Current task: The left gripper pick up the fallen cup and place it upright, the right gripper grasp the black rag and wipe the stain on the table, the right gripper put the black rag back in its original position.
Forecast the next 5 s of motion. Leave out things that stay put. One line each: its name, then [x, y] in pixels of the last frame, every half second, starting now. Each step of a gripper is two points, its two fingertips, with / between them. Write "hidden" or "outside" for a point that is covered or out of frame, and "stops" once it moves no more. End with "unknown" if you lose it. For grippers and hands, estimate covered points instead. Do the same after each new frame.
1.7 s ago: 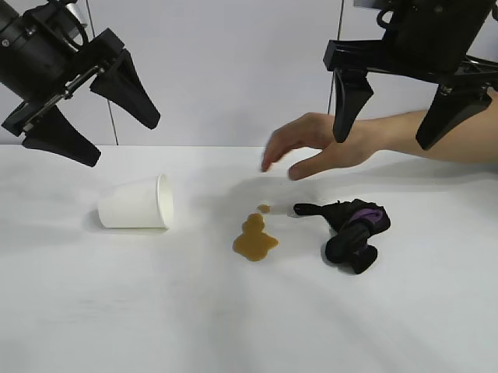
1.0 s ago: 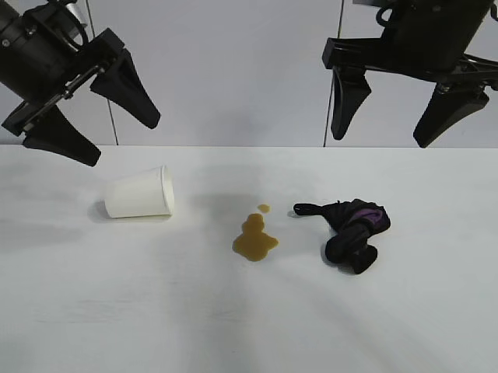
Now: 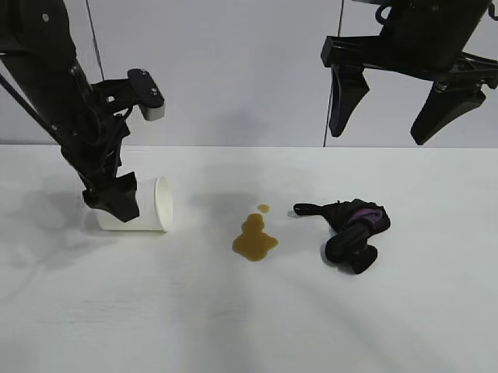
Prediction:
white paper cup: [135, 206] [145, 195] [154, 185] [158, 145] [160, 133] [167, 199] [150, 224] [138, 225] stops
robot's left gripper: [124, 189]/[135, 221] [137, 207]/[146, 239] [147, 222]/[154, 242] [172, 163]/[182, 175] [182, 140]/[187, 153] [186, 219]/[188, 235] [175, 225]/[179, 248] [161, 176]/[173, 180] [78, 121]/[118, 100] [90, 139]/[135, 120] [92, 152]/[136, 134]
robot's right gripper: [349, 139]/[401, 144] [348, 135]/[398, 140] [347, 133]/[397, 138] [347, 134]/[397, 138] [347, 134]/[397, 138] [347, 132]/[397, 136] [346, 130]/[396, 135] [346, 130]/[396, 135] [347, 132]/[397, 136] [345, 203]/[391, 204] [344, 234]/[374, 235]

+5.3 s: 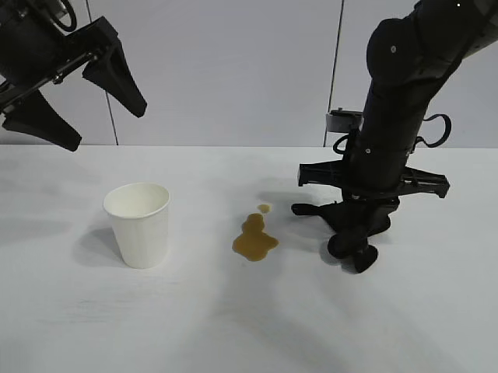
black rag: [352, 229] [280, 223] [248, 233] [271, 195] [219, 227] [255, 242] [321, 203] [265, 221] [325, 243] [334, 248] [334, 248]
robot's right gripper: [351, 237]/[357, 238] [278, 219]/[283, 220] [249, 245]/[254, 245] [274, 204]/[279, 205] [220, 236]/[225, 236] [258, 255]/[263, 254] [324, 226]/[329, 226] [265, 234]/[269, 233] [329, 234]/[345, 234] [351, 146]/[404, 161] [357, 130]/[410, 149]

